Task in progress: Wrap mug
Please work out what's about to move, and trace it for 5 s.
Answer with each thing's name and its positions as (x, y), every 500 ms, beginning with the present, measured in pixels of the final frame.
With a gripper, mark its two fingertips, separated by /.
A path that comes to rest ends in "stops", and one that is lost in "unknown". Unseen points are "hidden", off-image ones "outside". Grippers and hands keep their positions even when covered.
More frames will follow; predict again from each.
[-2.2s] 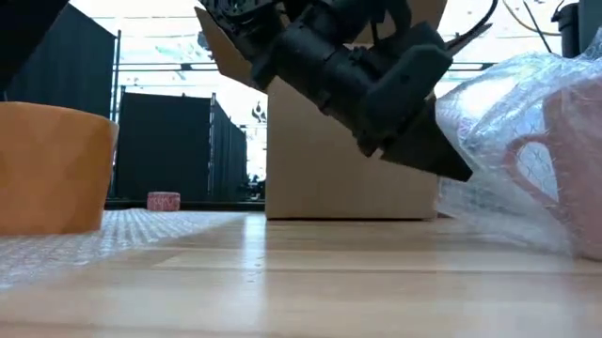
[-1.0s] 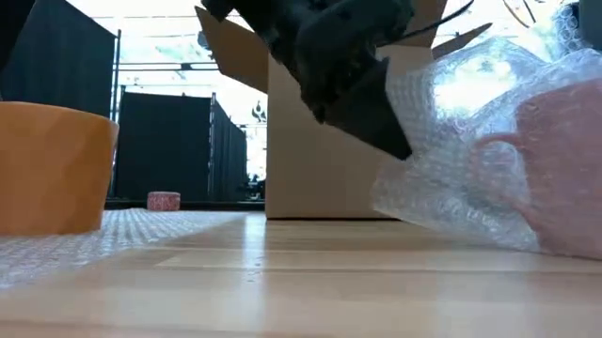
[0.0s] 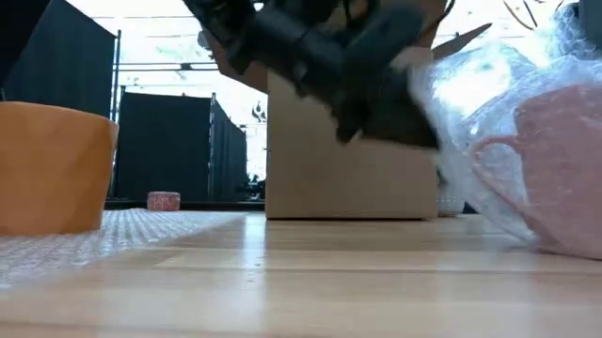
pink mug: (564, 170) (560, 170) (557, 171) (555, 171) (554, 171) (543, 167) (524, 164) (504, 171) (500, 172) stops
clear bubble wrap sheet: (525, 143) (516, 142) (507, 141) (500, 140) (499, 139) (503, 139) (505, 140) (490, 146) (482, 145) (472, 144) (466, 141)
left gripper: (440, 143)/(436, 148) (444, 110)/(439, 116) (448, 77)/(441, 84) (384, 124)/(376, 129) (379, 160)/(363, 175) (427, 120)/(403, 148) (457, 67)/(432, 107) (459, 50)/(434, 114) (443, 37)/(421, 111) (400, 9)/(378, 80) outside

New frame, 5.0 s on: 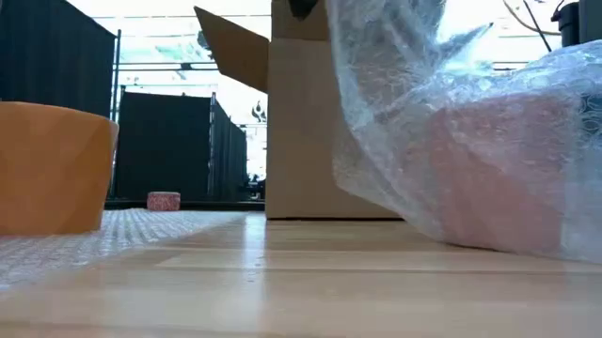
clear bubble wrap sheet: (466, 141) (458, 147) (452, 150) (450, 149) (452, 136) (408, 121) (368, 136) (339, 152) (315, 158) stops
left gripper: outside outside (387, 38)/(378, 52) (370, 51)/(365, 56) (374, 31)/(370, 36) outside outside outside outside outside (406, 19)/(395, 33)

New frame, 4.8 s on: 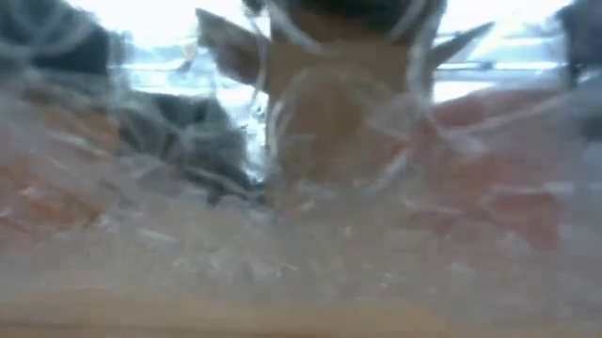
right gripper: outside outside (494, 96)/(507, 34) (508, 118)/(516, 53) (560, 80)/(557, 38) outside outside outside outside outside (387, 75)/(394, 68)

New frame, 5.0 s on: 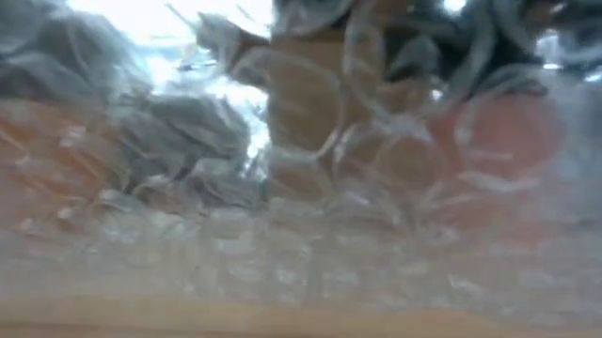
pink mug: (489, 169) (451, 169) (451, 171) (453, 171) (482, 161) (477, 165) (472, 169) (470, 170) stops
clear bubble wrap sheet: (306, 158) (301, 169) stops
left gripper: outside outside outside outside (451, 14)/(437, 30) (463, 49)/(447, 61) (475, 84)/(456, 92) (480, 75)/(461, 83) (484, 68)/(468, 77) (488, 46)/(473, 56) (491, 26)/(477, 37)
right gripper: (387, 75)/(394, 68) (404, 94)/(416, 92) (425, 45)/(440, 52) (428, 54)/(444, 66) (480, 80)/(494, 83) (475, 80)/(491, 83) (470, 80)/(489, 83) (475, 75)/(494, 77) (489, 80)/(508, 80) (496, 77)/(514, 77) (510, 70)/(524, 70)

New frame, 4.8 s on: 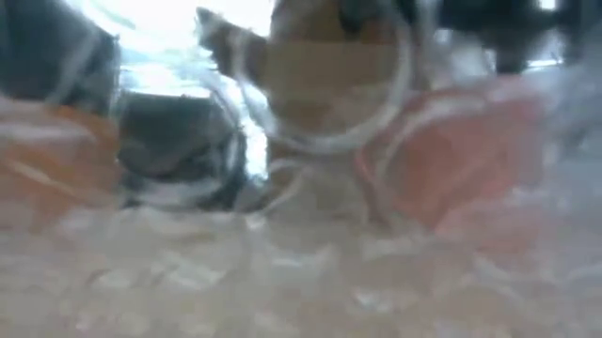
pink mug: (466, 170) (466, 170) (470, 170) (474, 169) (475, 169) (475, 169) (475, 169) (483, 164) (486, 161) (477, 165) (472, 167)
left gripper: (489, 28)/(475, 38) (494, 23)/(480, 36) outside outside outside outside outside outside (490, 67)/(477, 74) (469, 69)/(458, 75) (459, 74)/(450, 79)
right gripper: (500, 73)/(515, 73) (524, 66)/(536, 66) outside outside (456, 84)/(499, 75) (445, 54)/(465, 49) (483, 71)/(496, 69) (491, 87)/(504, 86) (484, 93)/(499, 93) (473, 91)/(487, 91) (466, 89)/(480, 89)

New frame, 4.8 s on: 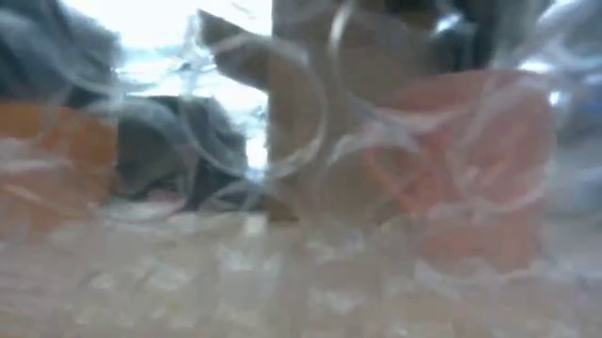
left gripper: (456, 70)/(447, 75) (464, 80)/(455, 85) (472, 89)/(463, 96) (476, 90)/(468, 97) (480, 90)/(473, 97) (483, 90)/(477, 97) (482, 91)/(475, 99) (474, 76)/(465, 85) (464, 52)/(451, 64) outside outside
right gripper: (466, 89)/(480, 89) outside outside outside outside outside outside outside outside outside (429, 64)/(417, 41)

